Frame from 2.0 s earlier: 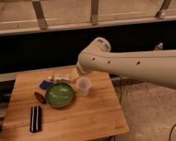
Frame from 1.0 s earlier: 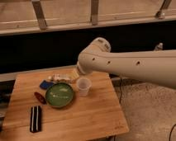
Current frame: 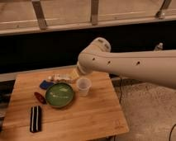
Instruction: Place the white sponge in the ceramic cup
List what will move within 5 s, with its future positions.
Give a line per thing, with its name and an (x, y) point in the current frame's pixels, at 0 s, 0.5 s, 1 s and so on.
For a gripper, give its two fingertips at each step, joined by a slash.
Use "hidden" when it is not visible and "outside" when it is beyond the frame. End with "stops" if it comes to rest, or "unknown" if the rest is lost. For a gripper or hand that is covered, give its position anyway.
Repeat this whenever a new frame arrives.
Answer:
robot's right gripper: (71, 79)/(89, 68) (69, 79)/(85, 66) (40, 85)/(54, 66) (36, 87)/(50, 67) (36, 83)/(48, 63) (25, 79)/(35, 62) (24, 81)/(32, 65) (26, 85)/(35, 70) (29, 87)/(37, 72) (30, 86)/(39, 73) (38, 90)/(48, 79)

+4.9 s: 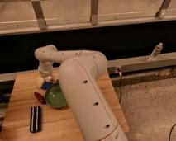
blue and white sponge: (47, 85) (47, 85) (47, 85) (47, 85) (47, 85) (47, 86) (45, 87) (45, 81) (51, 74) (62, 75) (65, 74)
robot's right gripper: (38, 89)/(48, 77) (36, 91)/(47, 79) (34, 91)/(44, 80) (36, 93)/(46, 82) (36, 93)/(45, 83) (38, 91)/(43, 85) (40, 88)/(41, 87) (37, 81)/(37, 80) (44, 71)/(45, 70) (58, 72)/(59, 72) (60, 73)/(61, 72)

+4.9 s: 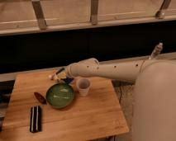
blue and white sponge: (65, 76) (68, 68) (71, 61) hidden hidden (79, 75) (77, 75) (76, 75) (78, 74) (81, 72) (83, 73)
translucent white cup: (84, 86) hidden hidden hidden hidden (84, 86) (83, 86) (85, 86) (87, 86) stops
robot's right gripper: (60, 73)/(61, 72) (61, 65)/(61, 64) (69, 59)/(70, 58) (78, 66)/(79, 65) (80, 70)/(81, 70) (79, 71)/(79, 70) (74, 71)/(75, 70) (71, 71)/(72, 71) (79, 71)/(80, 70) (79, 67)/(80, 66) (83, 70)/(84, 69)

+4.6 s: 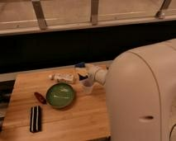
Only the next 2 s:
blue and white sponge: (82, 72) (84, 73) (86, 75) (87, 77) (87, 77)
robot's right gripper: (80, 67)/(81, 67) (84, 70)/(85, 69) (85, 71)/(86, 71) (84, 72)/(86, 71) (80, 74)/(90, 70)

